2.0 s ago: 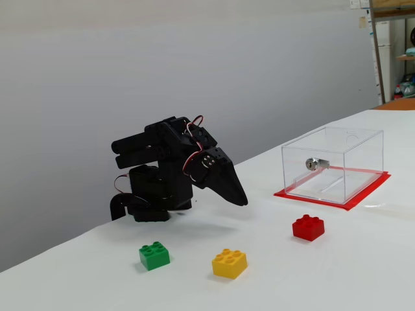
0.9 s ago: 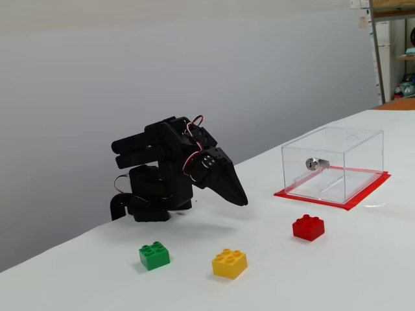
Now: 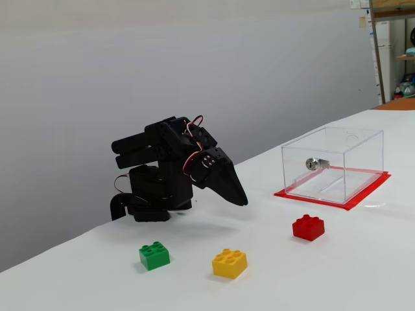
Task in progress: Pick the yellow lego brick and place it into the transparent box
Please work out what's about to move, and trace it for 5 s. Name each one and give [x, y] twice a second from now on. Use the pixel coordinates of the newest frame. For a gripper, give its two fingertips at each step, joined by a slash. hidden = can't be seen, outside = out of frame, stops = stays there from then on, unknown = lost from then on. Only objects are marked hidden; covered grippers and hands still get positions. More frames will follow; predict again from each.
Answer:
gripper: [240, 214]/[240, 214] [240, 214]/[240, 214] [240, 214]/[240, 214] [247, 198]/[247, 198] [248, 171]/[248, 171] [268, 141]/[268, 141] [288, 134]/[288, 134] [286, 143]/[286, 143] [241, 159]/[241, 159] [227, 192]/[227, 192] [230, 208]/[229, 208]

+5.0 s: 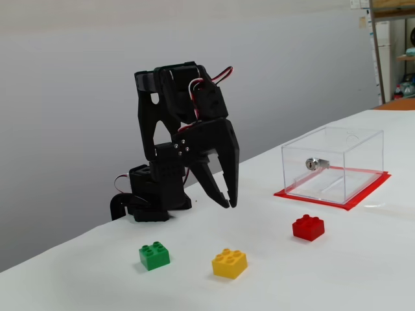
yellow lego brick: [230, 264] [230, 264] [230, 264] [230, 264] [230, 264] [230, 264] [230, 264] [230, 264] [234, 265] [235, 265] [250, 233]
gripper: [230, 208]/[229, 208] [227, 212]/[226, 212] [223, 216]/[202, 220] [220, 238]/[198, 241] [221, 240]/[192, 244] [234, 261]/[204, 263] [246, 265]/[215, 267] [248, 269]/[223, 270] [247, 269]/[230, 269] [244, 271]/[228, 271] [255, 249]/[239, 252]

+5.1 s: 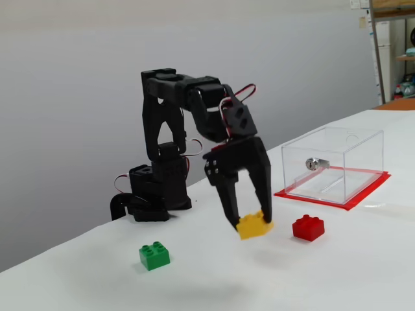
yellow lego brick: [254, 225] [289, 87] [302, 87] [315, 88] [328, 89] [335, 105] [342, 129] [349, 169] [333, 178] [330, 179] [330, 179]
gripper: [267, 225]/[250, 231] [302, 83]/[289, 93] [322, 42]/[317, 50] [324, 55]/[324, 61] [330, 85]/[332, 90] [332, 100]/[335, 105] [332, 100]/[335, 105] [332, 100]/[336, 106] [334, 100]/[337, 105] [335, 88]/[335, 89] [308, 84]/[307, 85]

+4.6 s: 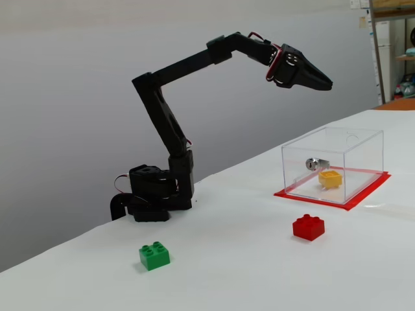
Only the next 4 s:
gripper: [331, 86]/[331, 87] [302, 86]/[301, 87] [278, 103]/[276, 104] [258, 147]/[256, 148] [231, 183]/[229, 184] [234, 197]/[232, 198] [236, 209]/[234, 210] [232, 216]/[231, 217] [232, 216]/[231, 217]

